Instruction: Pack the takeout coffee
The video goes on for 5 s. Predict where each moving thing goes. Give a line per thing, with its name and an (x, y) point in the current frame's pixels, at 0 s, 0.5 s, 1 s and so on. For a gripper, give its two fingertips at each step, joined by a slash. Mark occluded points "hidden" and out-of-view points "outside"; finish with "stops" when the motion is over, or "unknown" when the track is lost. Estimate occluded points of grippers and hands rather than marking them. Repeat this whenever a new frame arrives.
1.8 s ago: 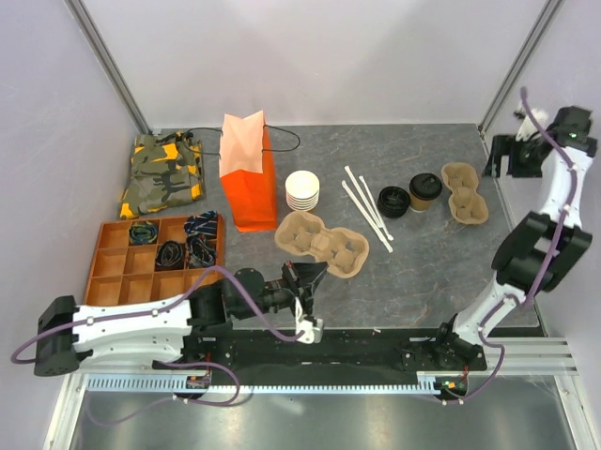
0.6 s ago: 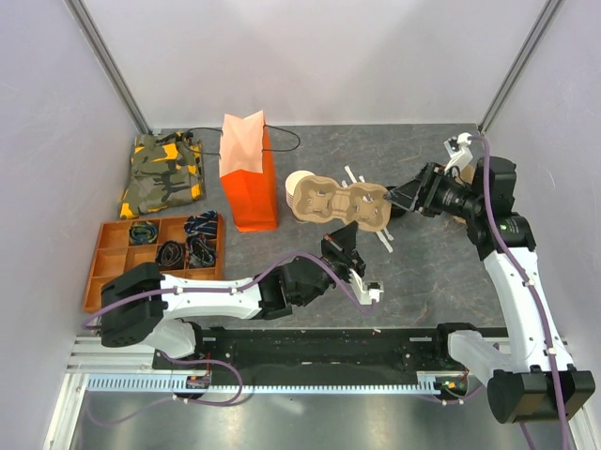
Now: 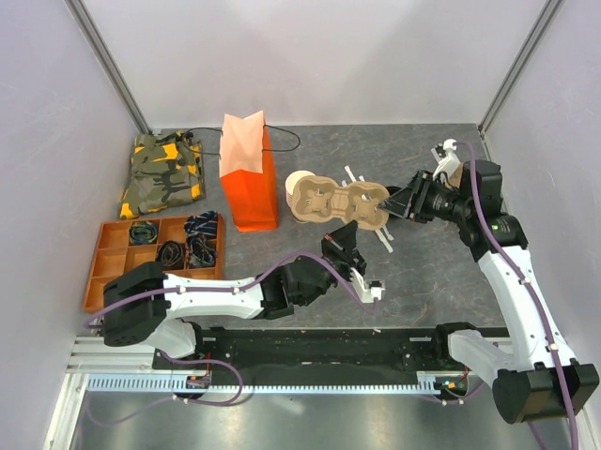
brown pulp cup carrier: (340, 202) (339, 201) (342, 186) (347, 176) (355, 164) (361, 160) (361, 160) (362, 165) (364, 168) (370, 167) (386, 163)
orange paper bag: (248, 174) (248, 174) (248, 174) (248, 174) (248, 174) (248, 174) (248, 174) (248, 176) (251, 201) (266, 233) (295, 226)
robot's left gripper: (357, 223)/(357, 223) (357, 221)/(357, 221) (329, 196)/(336, 228) (256, 156)/(270, 187) (243, 160)/(252, 181) (251, 195)/(251, 195) (244, 156)/(259, 179) (244, 161)/(250, 181) (246, 192)/(246, 192) (282, 230)/(283, 231) (327, 206)/(329, 207)
robot's right gripper: (380, 204)/(387, 206) (379, 208)/(379, 208) (382, 197)/(382, 197) (385, 182)/(385, 182) (393, 176)/(393, 176) (401, 169)/(401, 169) (401, 170)/(401, 170) (402, 175)/(402, 175) (404, 176)/(404, 176) (408, 175)/(408, 175) (426, 171)/(426, 171)

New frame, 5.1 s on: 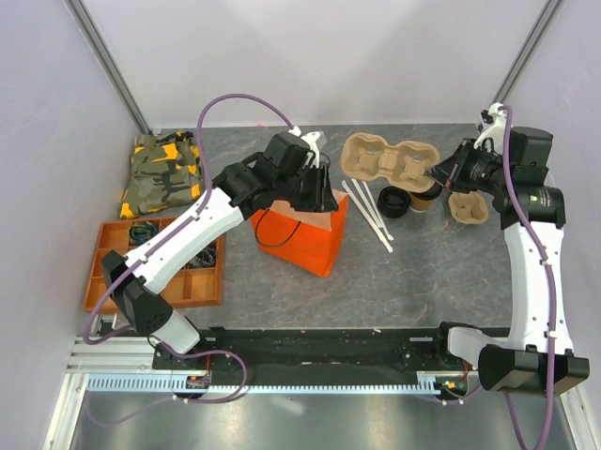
brown pulp cup carrier: (391, 162) (394, 158) (385, 160) (371, 171) (357, 173) (346, 185) (344, 193) (342, 197) (349, 199) (361, 195) (369, 210)
orange paper bag: (300, 227) (300, 222) (300, 222) (299, 227) (297, 238) (296, 238) (296, 238) (304, 238) (328, 239) (339, 234) (339, 229)
robot's left gripper: (328, 207)/(337, 207) (252, 161)/(278, 165) (252, 181)/(273, 186) (266, 190)/(266, 190) (252, 201)/(272, 202) (252, 224)/(273, 225) (251, 226)/(269, 226) (258, 218)/(258, 218) (293, 221)/(293, 221) (300, 218)/(300, 218) (301, 210)/(301, 210)
robot's right gripper: (428, 171)/(428, 171) (437, 168)/(437, 168) (432, 172)/(432, 172) (420, 181)/(420, 181) (406, 177)/(406, 177) (394, 186)/(394, 186) (388, 193)/(388, 193) (389, 195)/(389, 195) (392, 196)/(392, 196) (405, 187)/(405, 187) (409, 203)/(409, 203)

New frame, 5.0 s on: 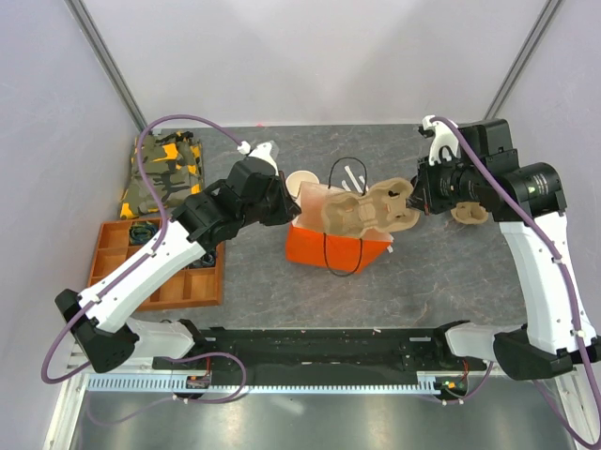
brown pulp cup carrier: (369, 210) (379, 204) (365, 212) (364, 211) (363, 210) (362, 210) (358, 207) (356, 207) (357, 209) (356, 214) (353, 218)
orange paper bag: (339, 229) (358, 232) (355, 238) (355, 237) (355, 236) (356, 234) (356, 235) (349, 235) (343, 235) (342, 233) (337, 231)
robot's left gripper: (300, 210)/(300, 210) (330, 222)/(330, 222) (330, 227)/(330, 227) (323, 230)/(323, 230) (329, 230)/(329, 230) (326, 230)/(326, 230) (331, 232)/(331, 232) (333, 234)/(333, 234) (336, 240)/(336, 240) (334, 245)/(334, 245) (332, 245)/(332, 245)
robot's right gripper: (409, 202)/(409, 202) (421, 194)/(421, 194) (402, 203)/(402, 203) (411, 176)/(411, 176) (398, 198)/(398, 198) (397, 198)/(397, 198) (382, 195)/(382, 195) (381, 191)/(381, 191) (380, 189)/(380, 189) (378, 190)/(378, 190) (376, 199)/(376, 199)

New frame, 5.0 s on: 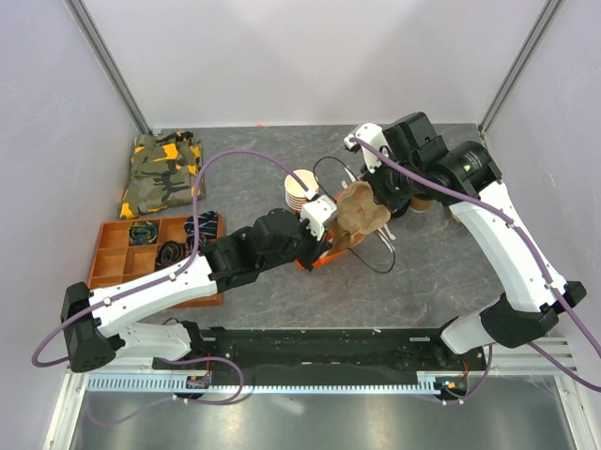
brown pulp cup carrier: (353, 218) (344, 218) (333, 218) (328, 217) (319, 217) (314, 218) (317, 227) (329, 236) (336, 247) (338, 247) (334, 238)
orange paper bag: (336, 231) (324, 228) (320, 228) (316, 224) (317, 226) (317, 230) (320, 240) (328, 250) (334, 261) (338, 260) (330, 255)
robot's left gripper: (332, 244)/(332, 244) (321, 237)/(321, 238) (296, 222)/(303, 224) (287, 208)/(294, 210) (288, 208)/(295, 211) (278, 204)/(289, 207) (289, 223)/(290, 224) (281, 229)/(288, 233) (283, 229)/(291, 233) (299, 229)/(300, 229) (297, 240)/(297, 240)
robot's right gripper: (376, 200)/(376, 200) (368, 203)/(368, 203) (358, 204)/(358, 204) (354, 204)/(354, 204) (342, 204)/(342, 204) (336, 208)/(336, 208) (337, 218)/(337, 218) (342, 221)/(342, 221) (342, 231)/(342, 231) (343, 230)/(343, 230) (342, 212)/(342, 212)

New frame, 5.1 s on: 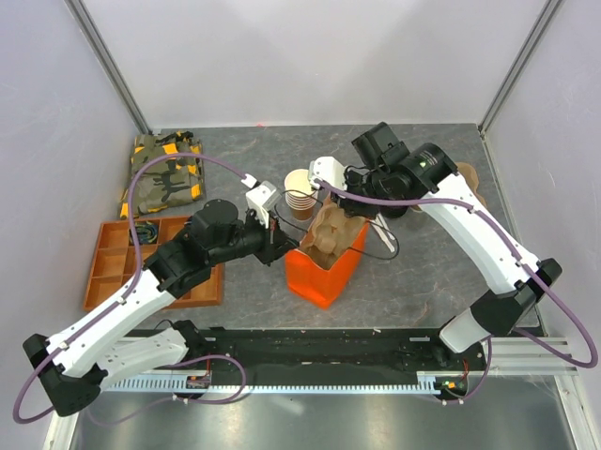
brown pulp cup carrier: (333, 235) (334, 239) (333, 244) (332, 245) (333, 247) (335, 248) (336, 250) (336, 253) (336, 260) stops
orange paper bag: (328, 253) (331, 258) (331, 258) (332, 258) (332, 259) (333, 261) (333, 263) (333, 264) (333, 270) (331, 268) (329, 265)
robot's left gripper: (299, 243)/(299, 243) (306, 247)/(306, 247) (301, 246)/(302, 247) (271, 223)/(285, 232) (272, 202)/(292, 208) (285, 221)/(285, 221) (284, 228)/(284, 228) (282, 229)/(282, 229) (281, 231)/(281, 231) (277, 228)/(277, 228) (269, 225)/(269, 225)
robot's right gripper: (345, 214)/(345, 214) (345, 218)/(345, 218) (345, 232)/(345, 232) (341, 232)/(341, 232) (342, 233)/(342, 233) (345, 232)/(345, 232) (345, 232)/(345, 232) (343, 236)/(343, 236) (343, 243)/(343, 243) (343, 243)/(343, 243) (341, 246)/(342, 237)

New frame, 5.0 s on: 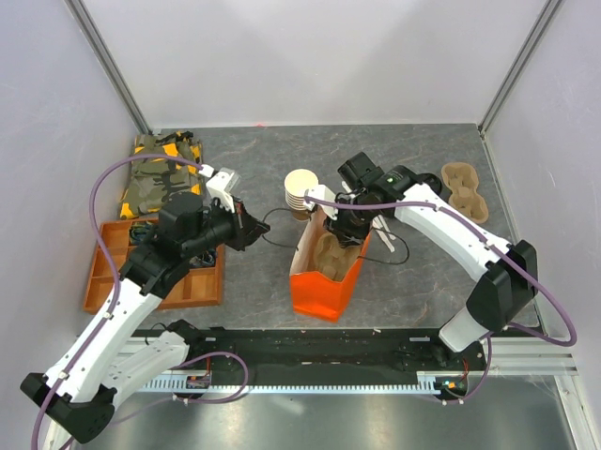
brown pulp cup carrier: (333, 258) (330, 257) (331, 259) (334, 262) (334, 263) (333, 266) (328, 266) (314, 258) stops
orange paper bag: (329, 265) (326, 263) (329, 262) (332, 262) (335, 262) (339, 262) (330, 262) (315, 256) (318, 253) stops
robot's left gripper: (269, 225)/(269, 225) (271, 229)/(271, 229) (276, 228)/(276, 228) (279, 224)/(279, 224) (284, 226)/(284, 226) (271, 216)/(289, 242) (259, 201)/(283, 219) (263, 196)/(282, 217) (259, 197)/(278, 221) (256, 187)/(278, 208) (257, 177)/(280, 194)
robot's right gripper: (341, 246)/(342, 237) (332, 232)/(335, 216) (323, 198)/(335, 168) (340, 204)/(349, 175) (351, 209)/(351, 209) (349, 216)/(349, 216) (348, 219)/(348, 219) (351, 209)/(351, 209) (351, 215)/(356, 204) (340, 197)/(362, 167) (408, 171)/(438, 157)

